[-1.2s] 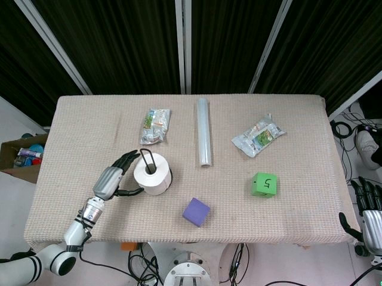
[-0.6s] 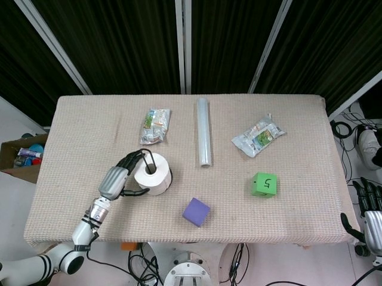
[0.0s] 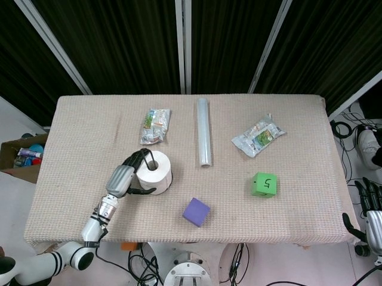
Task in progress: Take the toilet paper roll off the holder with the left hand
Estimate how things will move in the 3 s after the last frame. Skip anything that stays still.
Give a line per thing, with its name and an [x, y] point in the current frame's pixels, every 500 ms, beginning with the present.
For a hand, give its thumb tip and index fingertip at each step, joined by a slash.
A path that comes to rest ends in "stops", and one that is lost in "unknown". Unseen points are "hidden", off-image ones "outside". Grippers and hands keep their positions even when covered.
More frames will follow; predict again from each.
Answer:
white toilet paper roll: [154, 173] [153, 170] [150, 160] [123, 132] [107, 134] [115, 155] [111, 163]
left robot hand: [156, 189]/[149, 151] [153, 186]/[146, 149] [149, 177]/[140, 138] [123, 153]/[102, 110] [109, 152]/[89, 115] [116, 170]/[102, 140] [109, 180]/[95, 146]

